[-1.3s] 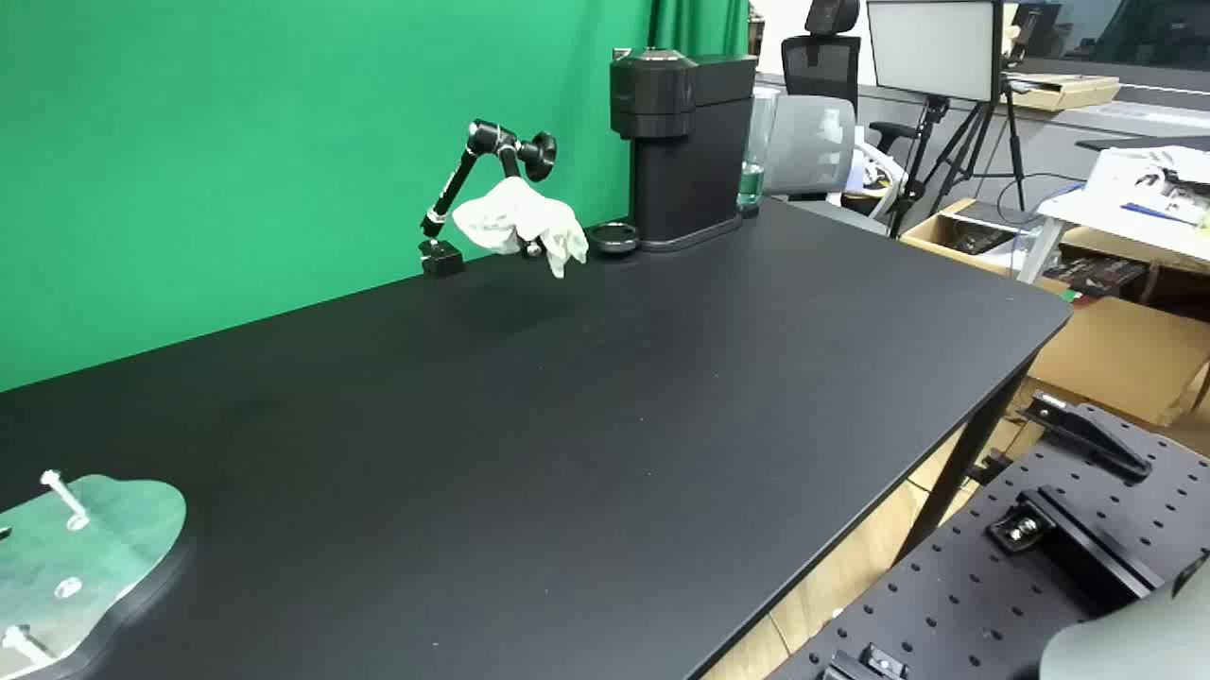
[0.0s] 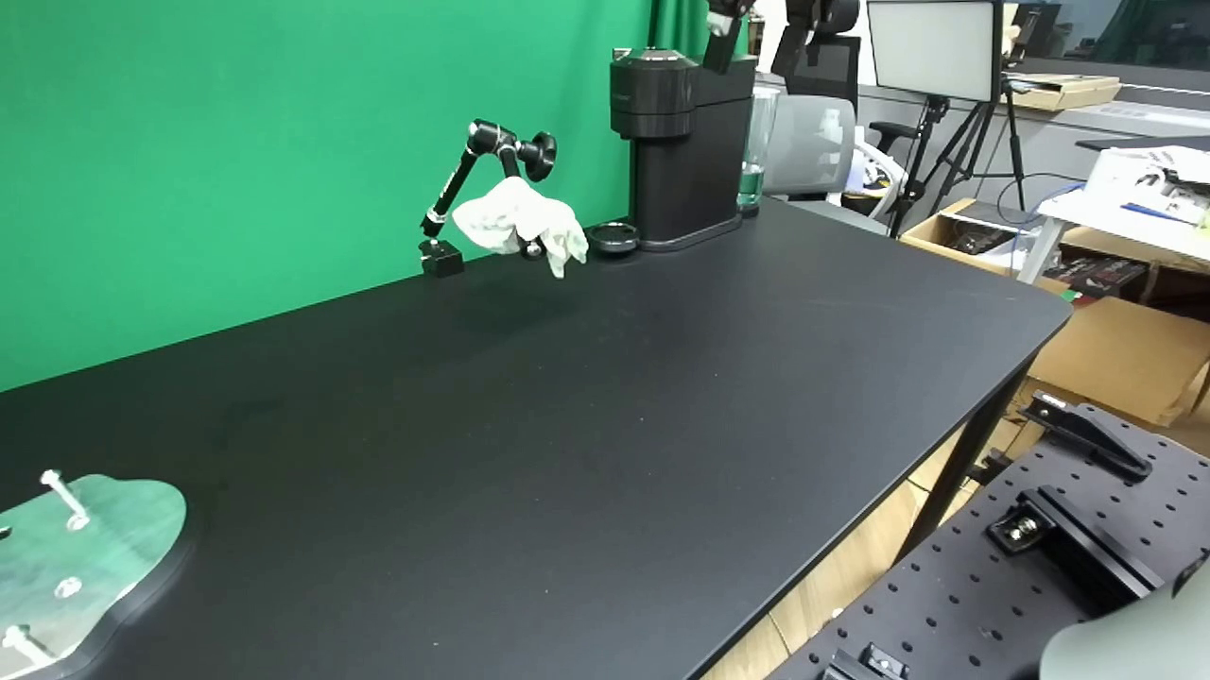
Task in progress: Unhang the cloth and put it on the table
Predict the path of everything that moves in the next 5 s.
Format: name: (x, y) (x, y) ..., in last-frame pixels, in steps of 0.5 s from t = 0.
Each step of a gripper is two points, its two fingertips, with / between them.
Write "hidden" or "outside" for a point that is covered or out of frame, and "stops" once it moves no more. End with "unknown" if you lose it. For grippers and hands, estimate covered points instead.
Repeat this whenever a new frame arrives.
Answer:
white cloth: (520, 221) (520, 221) (520, 221) (520, 221) (520, 221) (523, 221) (541, 215) (560, 208) (584, 204) (637, 208) (667, 234)
gripper: (777, 71)/(717, 70) (712, 146)/(664, 165) (658, 173)/(628, 203) (595, 192)/(579, 229) (567, 216)/(561, 240) (582, 220)/(581, 222) (589, 210)/(588, 210) (634, 185)/(634, 186) (653, 167)/(653, 168) (708, 139)/(707, 139) (757, 96)/(756, 97)

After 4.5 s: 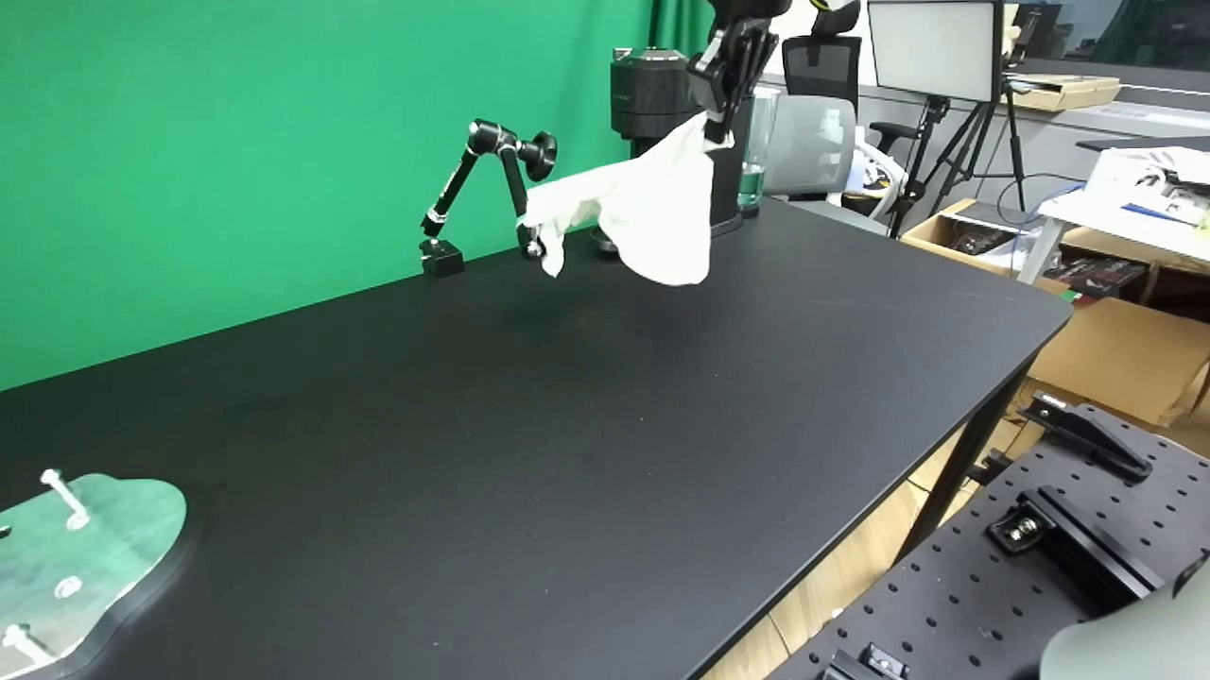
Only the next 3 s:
white cloth: (641, 208) (669, 236) (698, 264) (724, 292) (722, 304) (719, 313) (715, 315)
gripper: (714, 135)/(714, 136) (758, 97)/(757, 97) (755, 135)/(754, 136) (729, 202)/(728, 202) (732, 244)/(723, 246) (762, 262)/(719, 270) (782, 252)/(718, 264)

